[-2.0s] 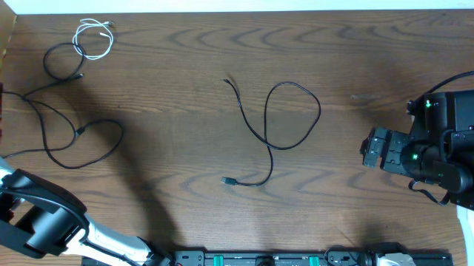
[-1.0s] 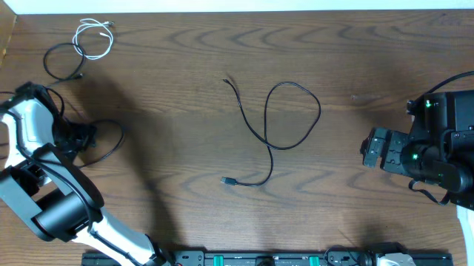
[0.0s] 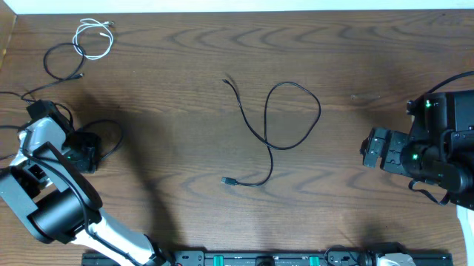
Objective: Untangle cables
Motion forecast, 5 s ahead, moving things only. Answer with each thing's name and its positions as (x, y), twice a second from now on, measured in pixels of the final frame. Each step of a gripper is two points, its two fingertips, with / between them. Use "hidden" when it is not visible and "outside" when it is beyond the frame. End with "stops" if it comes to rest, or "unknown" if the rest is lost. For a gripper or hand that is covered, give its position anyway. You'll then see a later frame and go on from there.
long black cable: (62, 112) (62, 108) (61, 106) (61, 105) (61, 105) (60, 105) (58, 105) (53, 102) (51, 100) (52, 103) (53, 106)
left gripper: (87, 151)/(81, 158) (70, 135)/(67, 139) (44, 106)/(41, 110) (65, 109)/(69, 113) (86, 112)/(97, 116) (99, 117)/(111, 120) (98, 120)/(104, 122) (78, 98)/(82, 100) (65, 83)/(72, 85) (72, 79)/(80, 84) (103, 60)/(107, 70)

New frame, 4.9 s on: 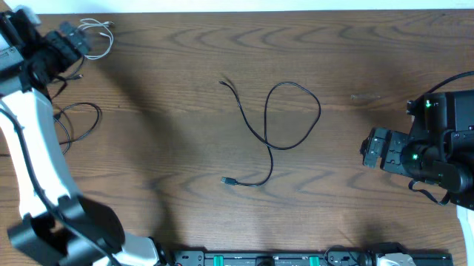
short black cable: (273, 131) (273, 131) (273, 131) (273, 131) (273, 131) (273, 131) (273, 131) (273, 131) (273, 131) (272, 132) (258, 137)
left gripper: (74, 51)/(80, 60) (218, 98)/(213, 112) (267, 145)/(282, 149) (261, 134)/(276, 139) (263, 130)/(278, 136) (270, 127)/(285, 134) (286, 126)/(299, 134) (287, 131)/(300, 140) (278, 138)/(291, 147) (280, 140)/(290, 147) (281, 146)/(286, 149)

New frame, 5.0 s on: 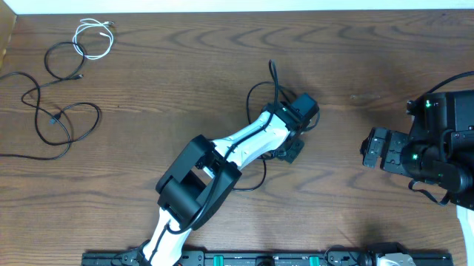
short black cable: (258, 137) (254, 138) (254, 138) (254, 138) (253, 138) (225, 153) (213, 170) stops
left gripper: (281, 146)/(286, 149) (256, 127)/(270, 132) (272, 118)/(287, 122) (282, 125)/(296, 131) (283, 132)/(293, 138) (270, 151)/(275, 153) (262, 153)/(275, 157) (255, 118)/(270, 123) (249, 116)/(264, 122) (244, 123)/(251, 126) (244, 121)/(254, 126)

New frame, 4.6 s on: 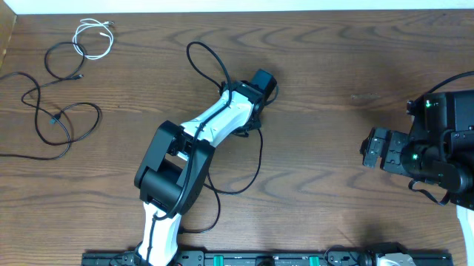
short black cable: (213, 171) (213, 170) (212, 171) (204, 170) (191, 167) (189, 166) (185, 162) (177, 149) (142, 141) (83, 161) (83, 152)
left gripper: (243, 124)/(248, 127) (244, 120)/(256, 125) (245, 121)/(254, 126) (245, 122)/(250, 125) (242, 118)/(249, 122) (236, 114)/(245, 119) (235, 115)/(240, 118) (211, 106)/(216, 108) (143, 107)/(147, 109) (60, 137)/(62, 141) (47, 146)/(45, 156)

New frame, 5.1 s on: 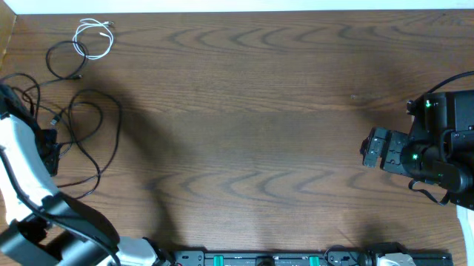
short black cable: (86, 149) (86, 150) (84, 152) (81, 154) (81, 154) stops
left gripper: (48, 146)/(44, 159) (61, 132)/(53, 145) (81, 117)/(84, 127) (102, 103)/(116, 109) (109, 109)/(119, 115) (103, 114)/(113, 119) (97, 117)/(105, 125) (89, 122)/(90, 132) (81, 127)/(74, 138) (73, 132)/(65, 141) (71, 132)/(67, 137)

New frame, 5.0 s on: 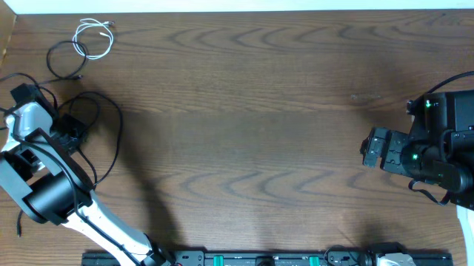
short black cable: (78, 155) (82, 153) (83, 134) (83, 149) (75, 163) (67, 179) (62, 188) stops
left gripper: (71, 132)/(67, 137) (71, 132)/(67, 137) (56, 122)/(52, 126) (52, 137)/(49, 142) (28, 160)/(26, 164) (13, 190)/(11, 194) (17, 199)/(15, 207) (41, 165)/(37, 179) (64, 132)/(56, 145) (73, 143)/(64, 154) (68, 145)/(64, 151)

